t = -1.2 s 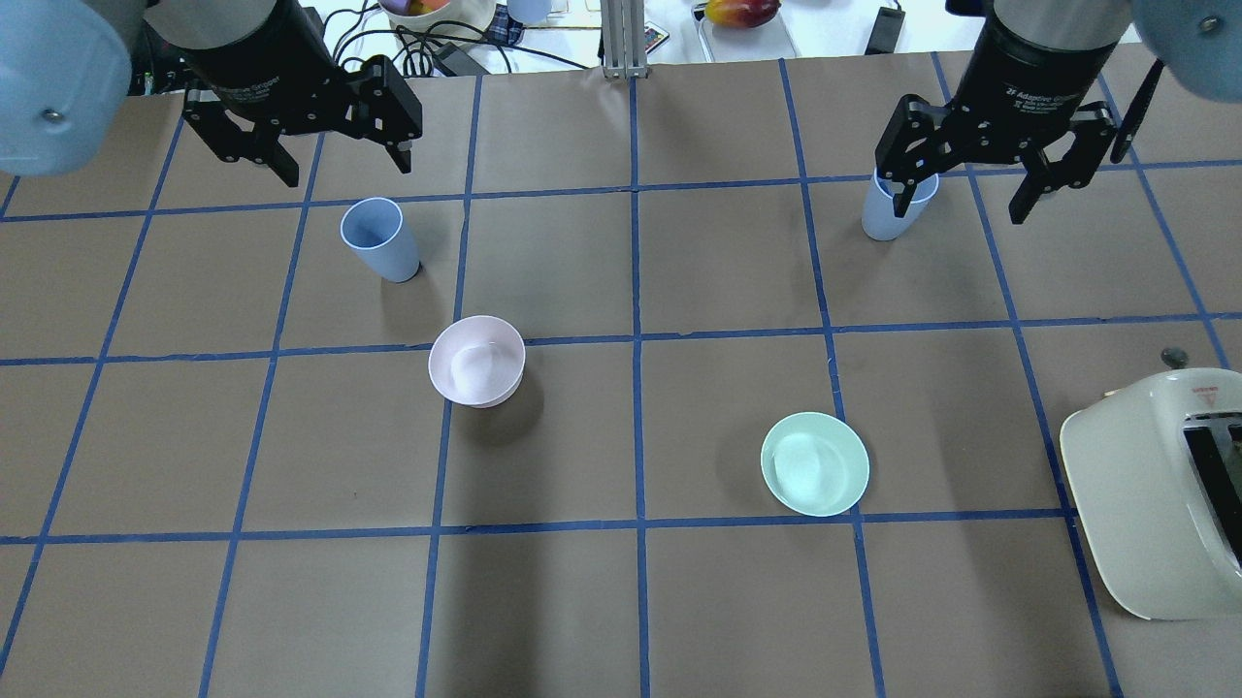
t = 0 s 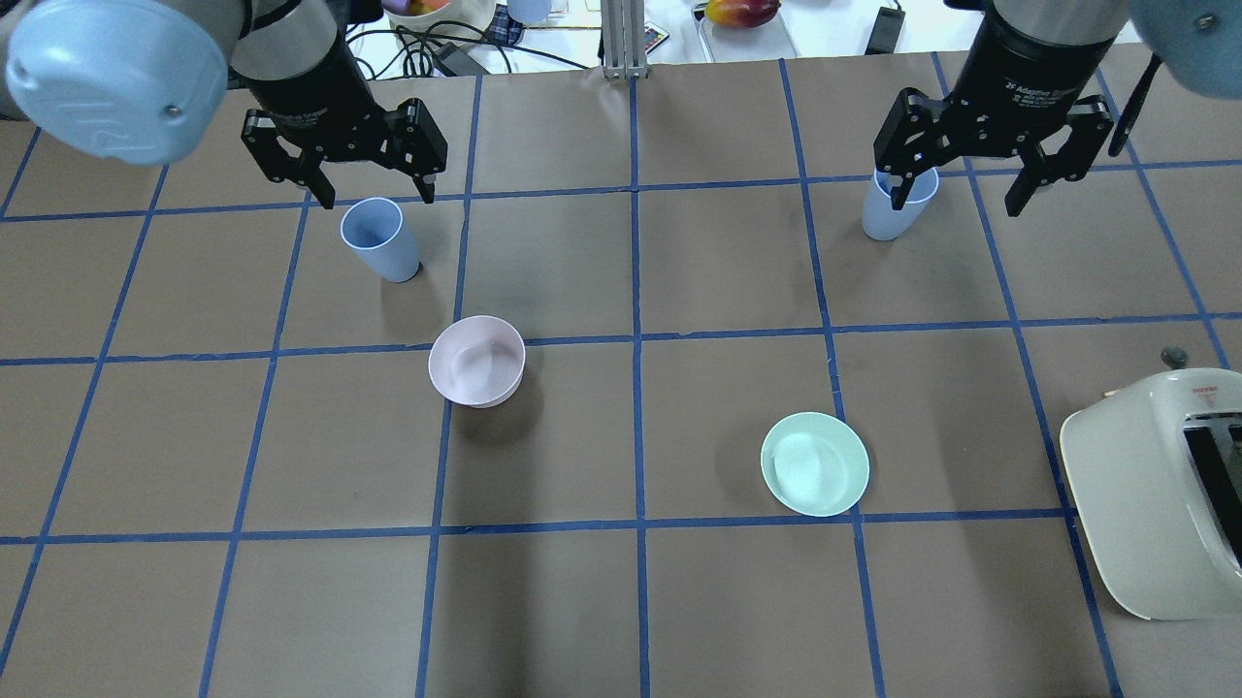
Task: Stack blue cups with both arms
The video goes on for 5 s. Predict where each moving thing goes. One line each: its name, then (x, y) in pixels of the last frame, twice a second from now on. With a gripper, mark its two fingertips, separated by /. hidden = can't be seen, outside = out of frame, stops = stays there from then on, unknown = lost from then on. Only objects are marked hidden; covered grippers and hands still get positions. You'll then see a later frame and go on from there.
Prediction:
blue cup: (380, 239) (380, 239) (381, 238) (390, 230) (494, 218) (614, 310) (633, 349) stops
blue cup: (898, 196) (898, 196) (898, 196) (898, 196) (898, 196) (898, 196) (898, 188) (869, 179) (771, 194) (659, 252) (628, 299)
robot's left gripper: (335, 200)/(426, 194) (363, 205)/(435, 207) (382, 224)/(435, 229) (409, 223)/(414, 223) (520, 199)/(524, 199) (647, 305)/(651, 305) (642, 338)/(673, 337) (523, 239)/(601, 226) (363, 192)/(460, 176) (311, 216)/(413, 208) (307, 218)/(409, 207)
robot's right gripper: (897, 204)/(1002, 210) (899, 154)/(996, 159) (907, 121)/(990, 124) (913, 141)/(987, 143) (902, 172)/(972, 174) (910, 187)/(951, 188) (931, 184)/(934, 184) (919, 168)/(923, 168) (809, 185)/(812, 186) (684, 249)/(688, 249) (658, 294)/(662, 295)

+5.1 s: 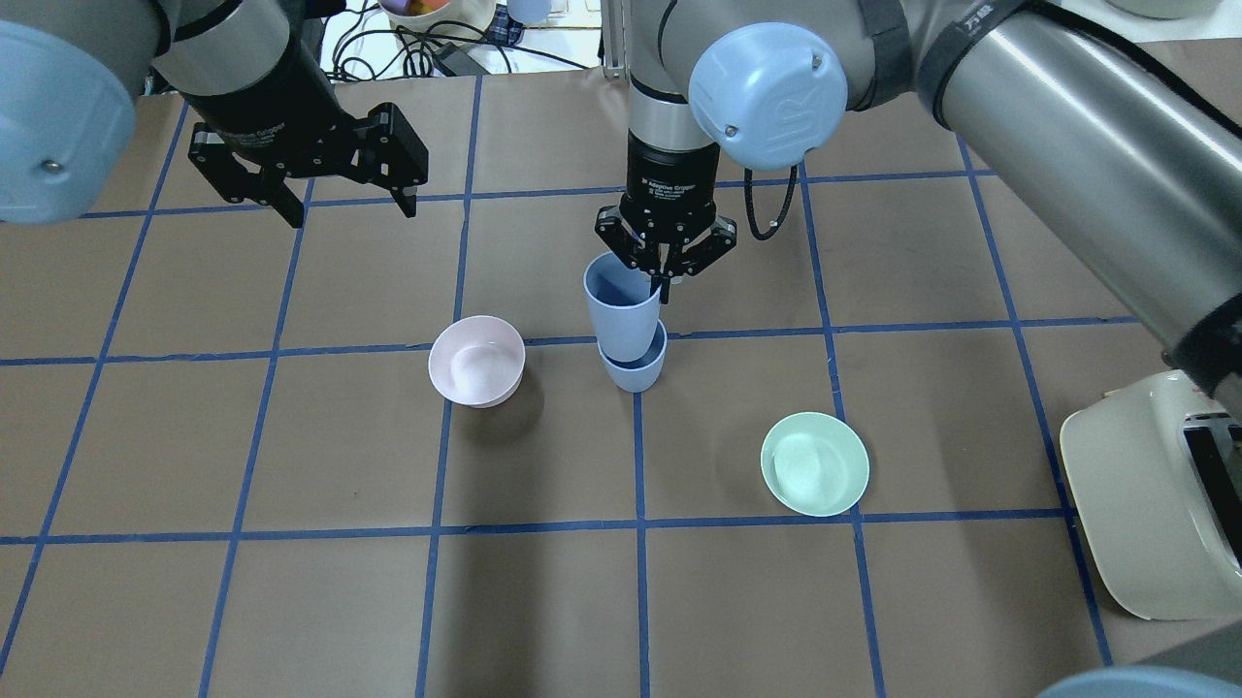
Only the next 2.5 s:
blue cup: (623, 306) (625, 321) (627, 326) stops
robot's right gripper: (657, 298)/(661, 298) (657, 314)/(661, 315) (649, 307)/(680, 311) (674, 228)/(760, 236) (796, 168)/(889, 170) (863, 193)/(963, 193)

